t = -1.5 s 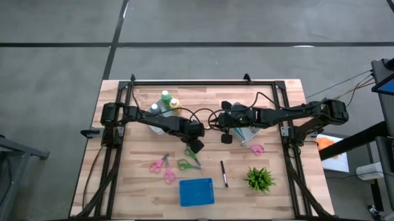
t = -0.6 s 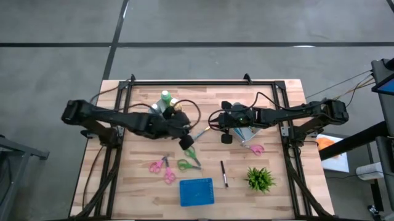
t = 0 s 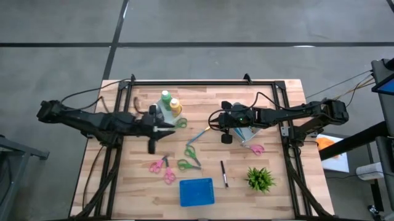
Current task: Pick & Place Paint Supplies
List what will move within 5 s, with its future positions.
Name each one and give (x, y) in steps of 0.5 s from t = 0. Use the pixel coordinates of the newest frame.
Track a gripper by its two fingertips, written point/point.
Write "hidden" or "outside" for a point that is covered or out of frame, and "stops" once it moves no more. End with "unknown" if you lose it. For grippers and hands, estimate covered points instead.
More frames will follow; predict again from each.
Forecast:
robot's left gripper: (175, 127)/(175, 132) (160, 125)/(159, 130) (157, 125)/(157, 130) (157, 125)/(157, 130) (158, 126)/(158, 131) (158, 128)/(158, 133) (158, 129)/(158, 134) (156, 132)/(156, 136) stops
robot's right gripper: (210, 125)/(210, 122) (210, 125)/(210, 122) (210, 125)/(210, 122) (210, 125)/(210, 122) (210, 125)/(210, 122) (210, 124)/(210, 122) (210, 124)/(210, 122) (209, 125)/(209, 123) (208, 137)/(208, 135) (203, 137)/(203, 135) (203, 133)/(202, 131)

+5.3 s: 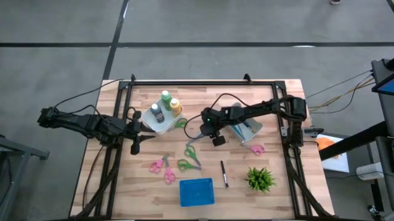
blue paintbrush: (198, 136) (198, 136) (198, 136) (197, 135) (197, 135) (197, 135) (198, 131) (202, 123) (216, 119) (233, 116) (244, 116)
robot's right gripper: (205, 135)/(203, 130) (205, 134)/(203, 129) (205, 135)/(203, 130) (204, 134)/(203, 131) (204, 133)/(204, 132) (204, 132)/(204, 132) (204, 128)/(204, 128) (208, 125)/(208, 125) (227, 116)/(227, 115) (244, 119)/(244, 119) (246, 125)/(246, 124)

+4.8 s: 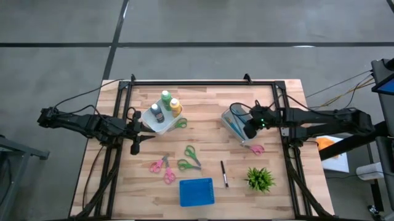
robot's right gripper: (246, 123)/(246, 123) (246, 126)/(246, 126) (244, 128)/(246, 126) (243, 126)/(245, 124) (237, 124)/(239, 122) (232, 140)/(233, 138) (226, 153)/(228, 151) (221, 157)/(223, 155) (221, 165)/(224, 163) stops

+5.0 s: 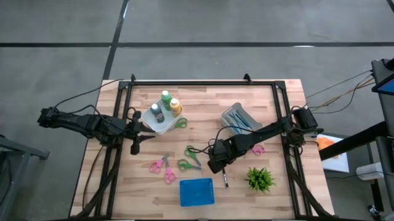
black paintbrush: (224, 174) (224, 174) (224, 174) (224, 174) (224, 174) (224, 174) (225, 174) (225, 179) (222, 185) stops
robot's right gripper: (220, 164)/(223, 162) (219, 165)/(222, 163) (219, 165)/(222, 163) (217, 165)/(221, 162) (219, 165)/(224, 162) (221, 164)/(226, 161) (223, 163)/(226, 161) (223, 162)/(224, 162) (223, 161)/(223, 161) (224, 166)/(224, 166) (225, 177)/(225, 177)

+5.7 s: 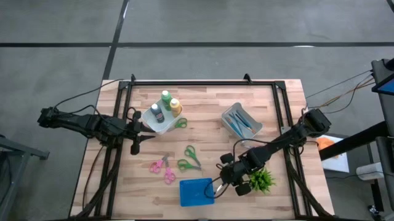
black paintbrush: (222, 185) (222, 185) (222, 185) (222, 184) (223, 183) (222, 182) (220, 180) (219, 179) (219, 178) (219, 180) (219, 181)
blue plastic basket: (196, 192) (196, 192) (196, 192) (196, 192) (196, 192) (193, 191) (188, 189) (182, 187) stops
robot's right gripper: (227, 183)/(225, 178) (227, 183)/(225, 178) (228, 182)/(226, 177) (228, 182)/(227, 177) (227, 180)/(225, 175) (227, 178)/(226, 177) (227, 178)/(226, 176) (227, 178)/(226, 176) (226, 178)/(226, 176) (225, 174)/(225, 172) (220, 175)/(220, 173)

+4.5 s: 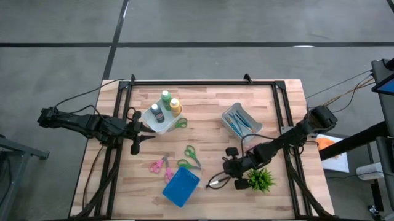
robot's right gripper: (225, 174)/(225, 172) (220, 175)/(220, 173) (217, 177)/(217, 175) (217, 181)/(216, 176) (214, 185)/(213, 178) (214, 185)/(213, 179) (214, 186)/(213, 180) stops

